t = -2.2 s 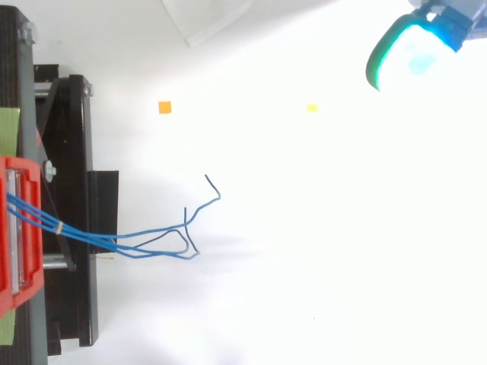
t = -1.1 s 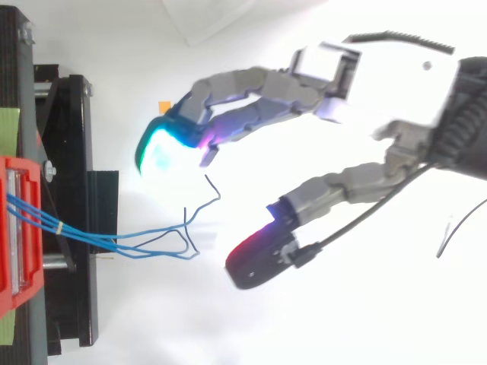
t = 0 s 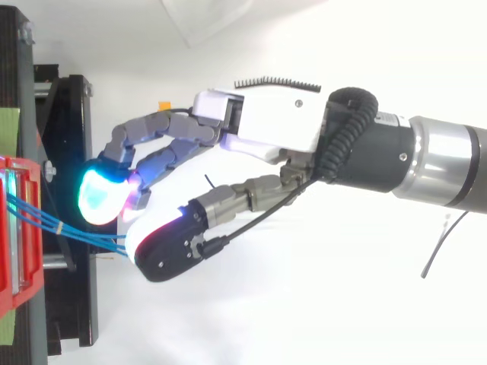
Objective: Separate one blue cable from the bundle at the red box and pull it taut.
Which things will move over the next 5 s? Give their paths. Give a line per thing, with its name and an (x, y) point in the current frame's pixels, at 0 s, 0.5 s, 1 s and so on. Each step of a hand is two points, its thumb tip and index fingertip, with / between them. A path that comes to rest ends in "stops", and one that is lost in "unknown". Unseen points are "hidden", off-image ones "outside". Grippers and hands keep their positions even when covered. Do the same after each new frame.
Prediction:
blue cable bundle: (122, 237) (122, 238) (121, 242) (121, 244) (122, 241) (123, 239) (123, 239) (124, 241) (125, 244) (126, 247) (123, 254)
robot hand: (131, 256)/(96, 219) (119, 285)/(79, 252) (109, 304)/(71, 276) (104, 309)/(73, 282) (105, 305)/(78, 275) (105, 300)/(84, 268) (99, 298)/(80, 268) (93, 289)/(77, 269) (86, 276)/(75, 268) (81, 276)/(77, 274) (86, 286)/(76, 273)

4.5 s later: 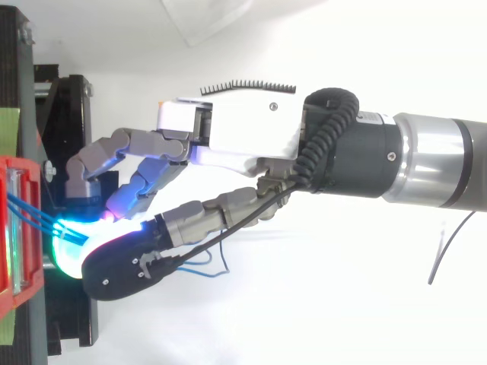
blue cable: (119, 246) (117, 248) (118, 247) (121, 243) (124, 239) (126, 236) (123, 237) (126, 238) stops
robot hand: (81, 276)/(77, 274) (86, 286)/(76, 273) (92, 293)/(79, 272) (99, 298)/(85, 270) (107, 303)/(91, 268) (88, 283)/(92, 268) (108, 303)/(96, 267) (96, 294)/(95, 268) (103, 301)/(99, 267) (110, 307)/(103, 266) (109, 306)/(104, 265)

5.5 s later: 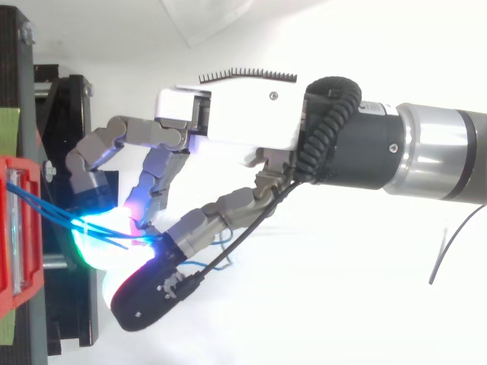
robot hand: (107, 304)/(104, 265) (95, 295)/(102, 270) (100, 299)/(104, 272) (107, 305)/(108, 270) (95, 295)/(107, 270) (103, 303)/(112, 269) (107, 306)/(114, 269) (103, 302)/(114, 269) (112, 306)/(117, 269) (115, 307)/(119, 270) (98, 294)/(116, 271)

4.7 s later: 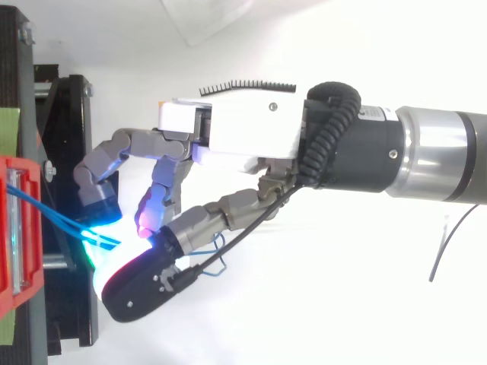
robot hand: (99, 296)/(115, 271) (97, 293)/(117, 271) (100, 295)/(119, 271) (114, 306)/(120, 271) (119, 312)/(120, 271) (104, 297)/(116, 270) (110, 300)/(114, 269) (125, 306)/(124, 265) (112, 296)/(123, 265) (111, 298)/(126, 264) (108, 299)/(125, 266)

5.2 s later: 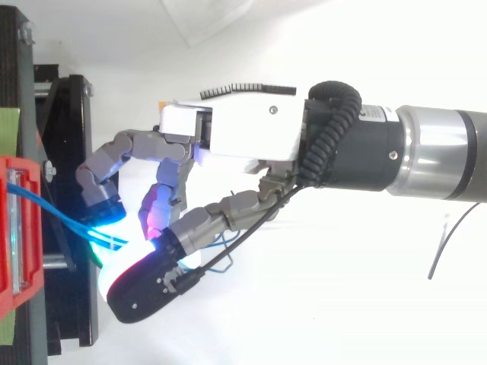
blue cable bundle: (133, 246) (136, 247) (138, 248) (134, 247) (136, 249) (134, 252) (134, 255) (133, 258) (132, 263) (127, 269) (122, 274)
robot hand: (104, 297)/(123, 267) (105, 298)/(126, 266) (105, 299)/(129, 265) (125, 312)/(132, 265) (125, 317)/(128, 268) (98, 290)/(124, 269) (93, 285)/(123, 269) (104, 300)/(124, 268) (114, 309)/(126, 267) (126, 319)/(124, 269) (119, 315)/(120, 273)

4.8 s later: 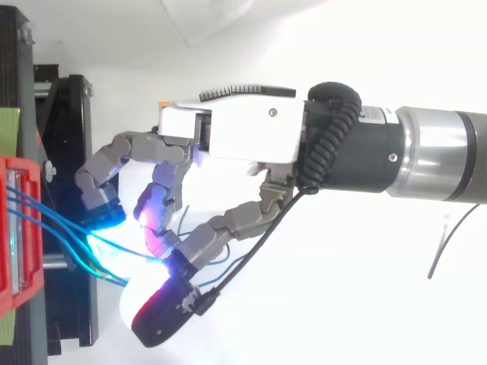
blue cable: (129, 248) (129, 247) (129, 246) (128, 240) (129, 239) (132, 236) (135, 234) (138, 228) (139, 219) (141, 211) (143, 207)
blue cable bundle: (124, 274) (119, 275) (117, 275) (116, 275) (115, 275) (115, 275) (114, 275) (114, 275) stops
robot hand: (128, 322)/(121, 272) (107, 303)/(119, 273) (99, 292)/(113, 271) (91, 275)/(108, 265) (89, 272)/(103, 262) (85, 263)/(100, 260) (80, 253)/(98, 258) (80, 243)/(99, 255) (84, 233)/(104, 253) (90, 224)/(110, 250) (95, 221)/(113, 246)

